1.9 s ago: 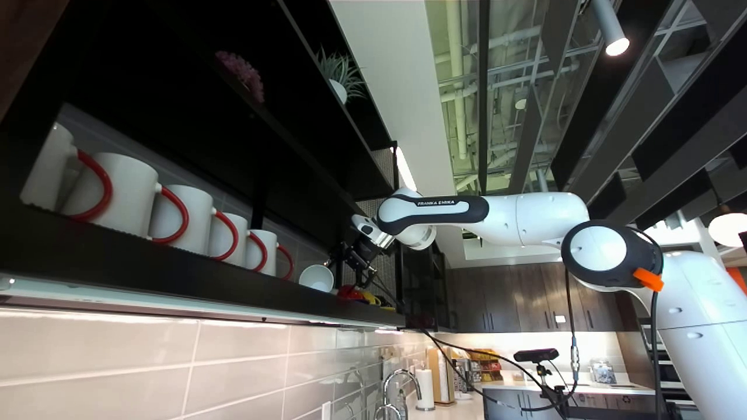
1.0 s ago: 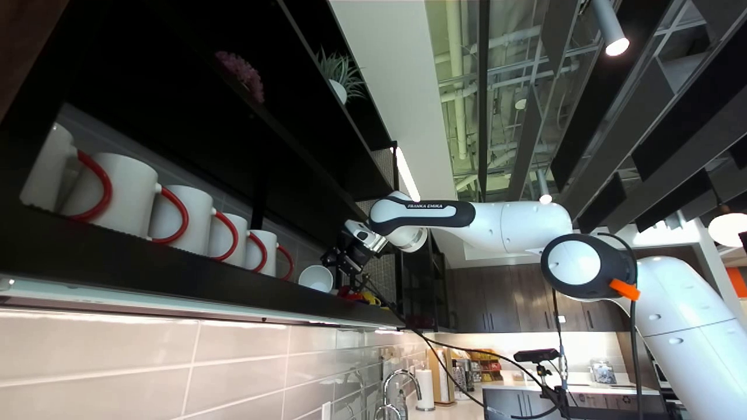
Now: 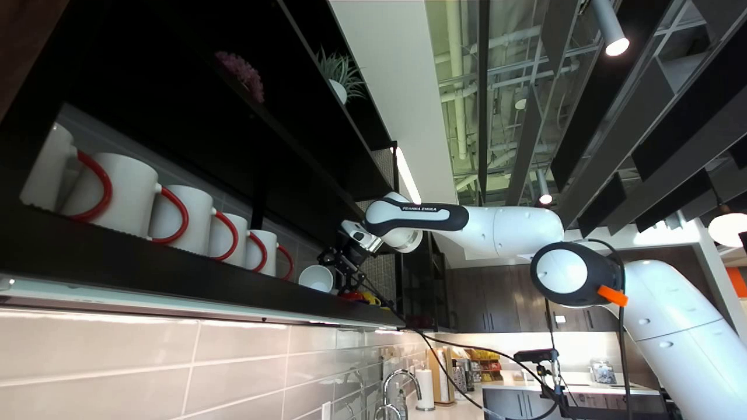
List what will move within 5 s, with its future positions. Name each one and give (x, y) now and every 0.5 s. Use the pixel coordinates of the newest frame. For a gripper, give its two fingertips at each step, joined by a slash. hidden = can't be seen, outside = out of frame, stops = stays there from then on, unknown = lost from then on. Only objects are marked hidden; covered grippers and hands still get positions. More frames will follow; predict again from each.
white patterned cup: (317, 280) (317, 280) (315, 278) (314, 273) (317, 269) (326, 272) (335, 275) (339, 277) (339, 278) (334, 278) (331, 276)
gripper: (317, 277)/(338, 296) (311, 279)/(333, 298) (308, 283)/(324, 298) (310, 271)/(325, 284) (313, 268)/(329, 281) (325, 266)/(340, 278) (338, 265)/(355, 276) (345, 260)/(363, 270) (337, 259)/(355, 267) (328, 257)/(347, 263) (322, 252)/(340, 256)

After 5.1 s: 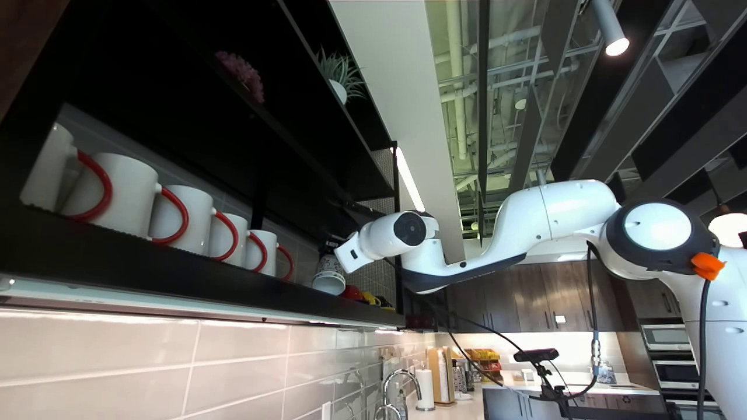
gripper: (321, 251)/(340, 256) (321, 254)/(345, 261) (324, 248)/(350, 259) (323, 245)/(348, 260) (320, 238)/(344, 256) (336, 224)/(358, 246) (351, 228)/(370, 253) (386, 225)/(399, 250) (409, 243)/(414, 264) (399, 254)/(397, 271) (386, 259)/(384, 268)

